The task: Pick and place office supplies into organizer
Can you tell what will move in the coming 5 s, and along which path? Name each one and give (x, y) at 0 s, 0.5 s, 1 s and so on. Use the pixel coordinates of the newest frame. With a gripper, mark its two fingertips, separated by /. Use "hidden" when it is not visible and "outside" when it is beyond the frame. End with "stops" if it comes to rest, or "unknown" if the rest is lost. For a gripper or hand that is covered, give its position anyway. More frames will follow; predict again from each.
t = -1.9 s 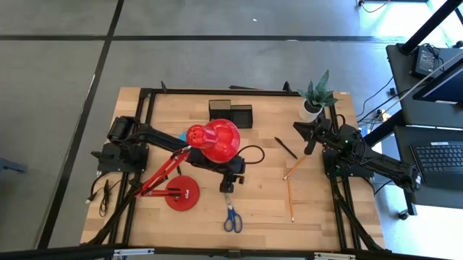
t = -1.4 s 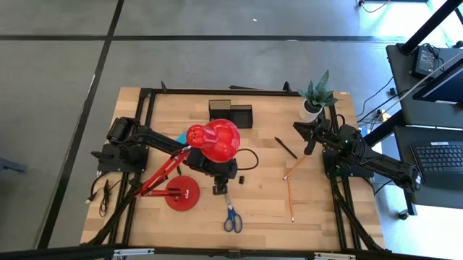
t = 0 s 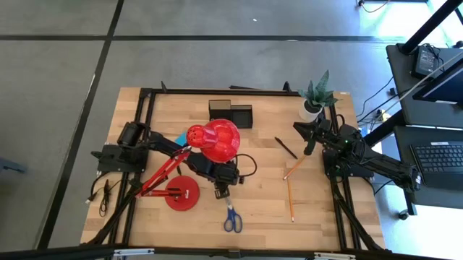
robot's left gripper: (224, 175)/(225, 181) (222, 176)/(223, 182) (218, 178)/(218, 183) (217, 179)/(217, 182) (216, 179)/(217, 183) (213, 180)/(214, 184) (214, 179)/(214, 181) (216, 176)/(216, 179) (220, 162)/(220, 165) (222, 131)/(222, 132) (202, 102)/(202, 103)

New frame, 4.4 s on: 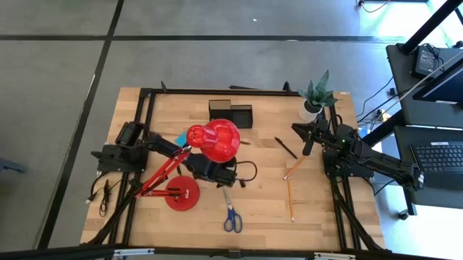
black pen: (236, 141) hidden hidden hidden hidden hidden hidden hidden (218, 104) hidden hidden
robot's left gripper: (223, 135)/(223, 137) (205, 107)/(205, 108) (199, 101)/(199, 102) (202, 97)/(202, 98) (204, 98)/(203, 99) (204, 100)/(203, 101) (207, 101)/(206, 102) (210, 101)/(210, 102) (210, 101)/(209, 102) (210, 99)/(208, 101) (210, 97)/(208, 100)

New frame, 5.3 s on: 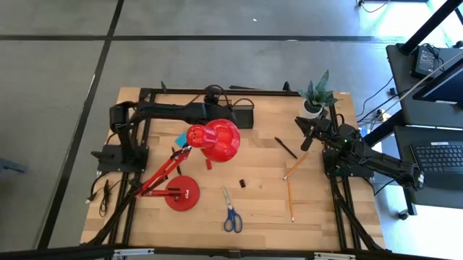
blue sticky note pad: (184, 139) (184, 139) (184, 139) hidden hidden hidden hidden hidden hidden hidden (222, 158)
robot's left gripper: (212, 98)/(211, 101) (215, 116)/(215, 119) (200, 123)/(201, 126) (187, 124)/(189, 127) (182, 135)/(184, 138) (183, 139)/(185, 142) (182, 141)/(183, 143) (185, 144)/(185, 144) (201, 146)/(201, 147) (214, 152)/(214, 152) (217, 159)/(217, 159)
robot's right gripper: (295, 120)/(296, 118) (295, 120)/(296, 118) (295, 120)/(296, 118) (295, 120)/(296, 118) (295, 120)/(296, 118) (295, 120)/(296, 118) (295, 120)/(296, 118) (295, 120)/(296, 118) (295, 120)/(296, 118) (294, 122)/(295, 120) (291, 132)/(291, 129)

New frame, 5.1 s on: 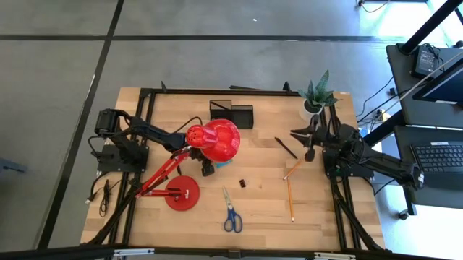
robot's right gripper: (290, 134)/(291, 132) (285, 140)/(285, 137) (273, 144)/(273, 141) (253, 147)/(252, 142) (245, 158)/(242, 153) (239, 163)/(236, 159) (234, 163)/(232, 160) (237, 163)/(233, 160) (241, 165)/(237, 162) (240, 165)/(236, 162) (236, 164)/(233, 161)

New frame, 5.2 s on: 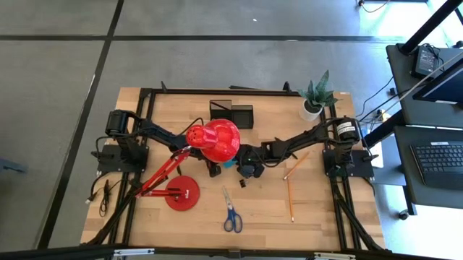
robot's left gripper: (224, 161)/(224, 161) (224, 162)/(224, 162) (224, 162)/(224, 162) (224, 162)/(224, 162) (224, 162)/(224, 162) (224, 163)/(224, 163) (224, 164)/(224, 164) (222, 165)/(222, 166) (222, 167)/(222, 167) (222, 167)/(222, 167) (224, 169)/(224, 170)
robot's right gripper: (236, 162)/(233, 159) (234, 161)/(231, 157) (230, 170)/(227, 166) (233, 165)/(230, 162) (230, 163)/(228, 159) (235, 163)/(232, 159) (236, 158)/(234, 155) (237, 157)/(234, 154) (236, 160)/(233, 157) stops

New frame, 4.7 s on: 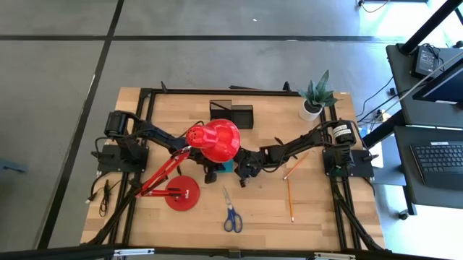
robot's left gripper: (222, 171)/(222, 171) (227, 168)/(227, 171) (225, 162)/(225, 165) (219, 160)/(219, 163) (220, 160)/(220, 163) (220, 161)/(220, 163) (220, 161)/(220, 163) (219, 164)/(219, 165) stops
robot's right gripper: (236, 161)/(233, 158) (236, 161)/(233, 158) (236, 161)/(233, 158) (236, 162)/(233, 158) (233, 164)/(229, 161) (231, 169)/(228, 165) (231, 173)/(228, 169) (227, 171)/(224, 167) (224, 170)/(222, 165) (223, 168)/(221, 164) (224, 165)/(222, 161)

